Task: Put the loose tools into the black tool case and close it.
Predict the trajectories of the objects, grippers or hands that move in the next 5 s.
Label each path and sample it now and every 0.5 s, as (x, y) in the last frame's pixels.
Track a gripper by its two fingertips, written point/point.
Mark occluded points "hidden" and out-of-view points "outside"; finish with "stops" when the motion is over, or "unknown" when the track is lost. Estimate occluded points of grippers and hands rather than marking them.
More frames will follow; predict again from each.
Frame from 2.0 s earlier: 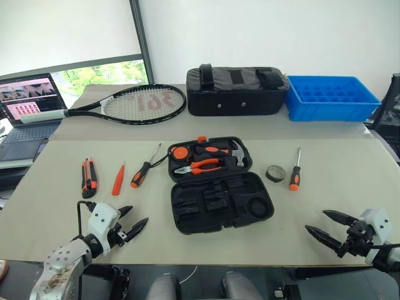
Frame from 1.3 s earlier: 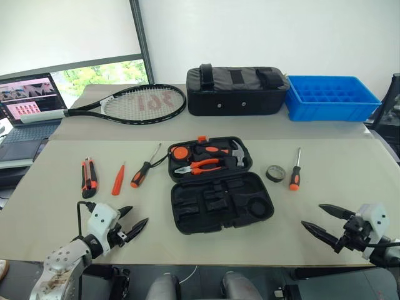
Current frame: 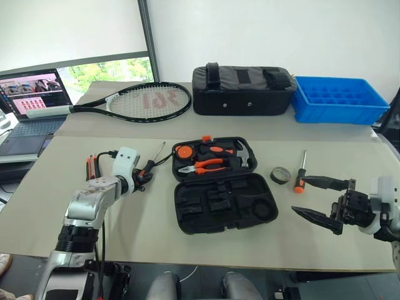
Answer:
black and orange screwdriver: (148, 167) (143, 145) (198, 171) (214, 187) (214, 185) (215, 182) (215, 181) (215, 182) (213, 182) stops
left gripper: (140, 172)/(153, 175) (136, 151)/(147, 154) (185, 172)/(187, 179) (202, 186)/(202, 193) (203, 184)/(203, 191) (203, 178)/(203, 189) (217, 175)/(217, 180) (219, 177)/(219, 181) (211, 158)/(215, 164) (203, 152)/(206, 171) (196, 157)/(197, 188)
right gripper: (301, 178)/(291, 207) (303, 180)/(293, 209) (317, 182)/(306, 210) (325, 182)/(314, 212) (327, 180)/(314, 209) (325, 178)/(312, 207) (321, 176)/(308, 205) (321, 178)/(306, 205) (326, 165)/(301, 175) (323, 171)/(299, 175) (316, 180)/(299, 181)

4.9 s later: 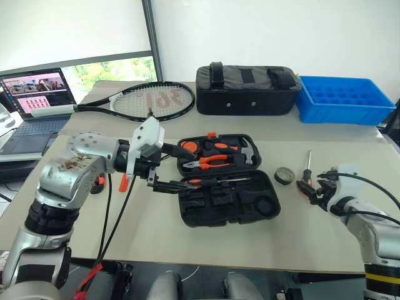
black and orange screwdriver: (307, 175) (303, 171) (278, 176) (254, 181) (234, 186) (234, 186) (234, 186) (234, 186) (235, 186) (236, 186) (239, 187)
left gripper: (197, 157)/(198, 187) (194, 157)/(196, 190) (180, 164)/(185, 196) (165, 171)/(174, 203) (154, 176)/(165, 207) (156, 174)/(167, 205) (156, 173)/(167, 204) (157, 171)/(167, 203) (145, 172)/(158, 196) (127, 176)/(144, 190) (115, 179)/(132, 184)
right gripper: (317, 180)/(297, 182) (312, 180)/(303, 180) (288, 179)/(283, 183) (264, 179)/(262, 186) (244, 177)/(246, 190) (239, 154)/(240, 181) (233, 166)/(234, 183) (227, 179)/(229, 185) (238, 173)/(239, 183) (259, 160)/(258, 179) (277, 149)/(276, 176)

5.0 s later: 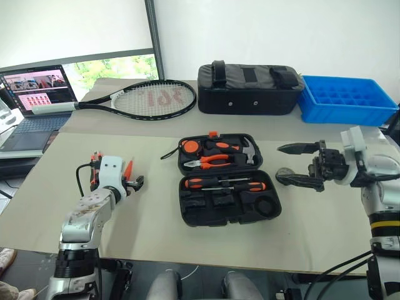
orange tester screwdriver: (127, 174) (133, 166) (162, 167) (200, 188) (210, 195) (211, 197) (209, 196) (207, 196) (206, 196) (205, 196) (202, 196)
left gripper: (115, 179)/(132, 184) (125, 168)/(137, 171) (155, 166)/(162, 172) (193, 186)/(195, 193) (203, 193)/(204, 200) (205, 194)/(205, 201) (201, 184)/(204, 195) (201, 167)/(205, 181) (209, 186)/(210, 191) (208, 191)/(209, 195) (207, 194)/(207, 199)
right gripper: (277, 149)/(276, 176) (290, 147)/(289, 174) (302, 152)/(302, 179) (311, 165)/(312, 194) (313, 169)/(314, 197) (312, 171)/(313, 200) (311, 173)/(312, 201) stops

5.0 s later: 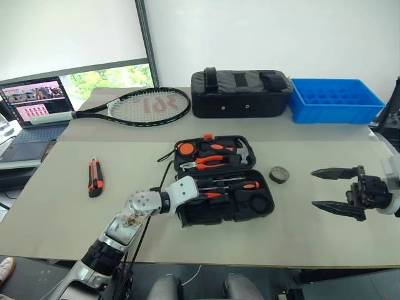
black and orange screwdriver: (207, 181) (208, 181) (209, 181) (210, 181) (211, 181) (213, 182) stops
black and orange screwdriver: (233, 186) (234, 186) (236, 187) (236, 187) (237, 187) (239, 188) stops
orange and black utility knife: (96, 178) (94, 178) (96, 175) (97, 174) (98, 164) (165, 174) (215, 200) (222, 211) stops
roll of black tape: (279, 175) (281, 174) (283, 175) (284, 176) (285, 176) (287, 177) stops
black plastic tool case: (220, 180) (221, 179) (223, 180) (224, 180) (225, 180) (226, 180) stops
left gripper: (207, 194)/(207, 199) (167, 172)/(181, 187) (107, 178)/(126, 183) (88, 180)/(104, 181) (92, 174)/(106, 171) (154, 175)/(159, 185) (204, 194)/(203, 211) (213, 206)/(213, 220) (216, 181)/(220, 207) (226, 196)/(226, 206) (230, 205)/(229, 209)
right gripper: (310, 173)/(311, 202) (302, 163)/(303, 191) (294, 158)/(295, 186) (290, 157)/(292, 184) (291, 158)/(293, 185) (293, 163)/(295, 190) (297, 168)/(299, 196) (300, 169)/(303, 198) stops

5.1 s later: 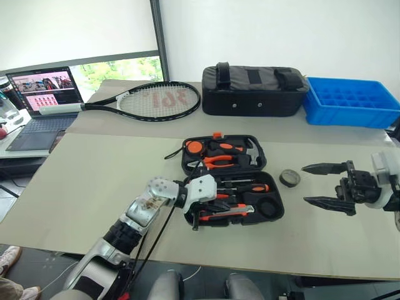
black and orange screwdriver: (216, 182) (213, 182) (212, 182) (211, 181) (210, 181) (210, 181) (210, 181) (210, 181) stops
black and orange screwdriver: (242, 189) (239, 187) (238, 187) (237, 187) (236, 187) (236, 187) (236, 187) (236, 187) stops
orange tester screwdriver: (209, 197) (208, 197) (206, 197) (205, 197) (204, 197) (204, 197) (204, 197) (204, 197) stops
orange and black utility knife: (224, 212) (221, 212) (220, 212) (218, 212) (217, 212) (217, 212) (217, 212) (217, 212) (216, 212) stops
roll of black tape: (289, 178) (287, 177) (286, 176) (285, 176) (283, 175) (278, 180) (264, 201) (264, 205) stops
black plastic tool case: (229, 181) (226, 181) (225, 180) (224, 180) (224, 180) (224, 180) (224, 180) (224, 180) stops
left gripper: (231, 206)/(229, 210) (228, 204)/(227, 209) (208, 193)/(210, 206) (183, 178)/(189, 204) (169, 172)/(176, 207) (169, 180)/(175, 217) (167, 180)/(173, 216) (166, 177)/(172, 209) (168, 166)/(173, 184) (170, 156)/(173, 159) (174, 154)/(177, 157)
right gripper: (301, 169)/(303, 198) (298, 171)/(300, 200) (292, 171)/(293, 197) (288, 172)/(288, 193) (284, 175)/(283, 187) (279, 182)/(277, 187) (266, 202)/(265, 211) (260, 195)/(264, 212) (255, 175)/(257, 185) (251, 155)/(250, 158) (250, 154)/(250, 157)

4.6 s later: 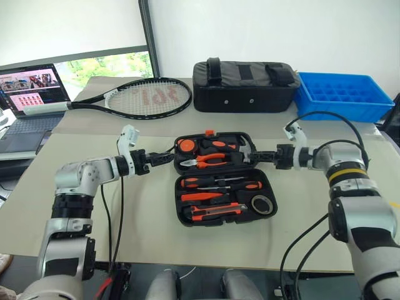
black and orange screwdriver: (208, 181) (206, 182) (205, 182) (206, 175) (206, 169) (207, 167) hidden hidden hidden hidden hidden
black and orange screwdriver: (234, 186) (233, 187) (231, 187) (231, 182) (230, 178) (229, 178) (229, 178) hidden hidden hidden hidden
orange tester screwdriver: (202, 196) (201, 197) (199, 197) (198, 189) (197, 182) (196, 179) (196, 179) hidden hidden hidden hidden
orange and black utility knife: (216, 212) (214, 212) (212, 212) (209, 204) (207, 197) (205, 194) (204, 194) hidden hidden hidden hidden
roll of black tape: (262, 205) (260, 205) (259, 205) (255, 201) (252, 198) (249, 198) (249, 197) hidden hidden hidden hidden
black plastic tool case: (222, 179) (220, 179) (219, 179) (218, 170) (218, 161) (219, 164) (217, 179) (214, 176) (213, 161) (216, 161) (216, 161)
left gripper: (173, 154)/(175, 157) (175, 154)/(177, 157) (180, 156)/(182, 159) (178, 147)/(179, 150) (176, 138)/(177, 142) (172, 143)/(174, 149) (158, 160)/(163, 172) (155, 154)/(163, 171) (196, 144)/(202, 165) (204, 143)/(209, 162) (211, 146)/(216, 165)
right gripper: (248, 155)/(248, 158) (250, 154)/(250, 157) (252, 153)/(252, 156) (256, 149)/(256, 152) (261, 147)/(261, 150) (269, 153)/(267, 159) (273, 178)/(271, 189) (266, 218)/(263, 234) (254, 167)/(242, 185) (251, 177)/(237, 191) (238, 176)/(224, 184)

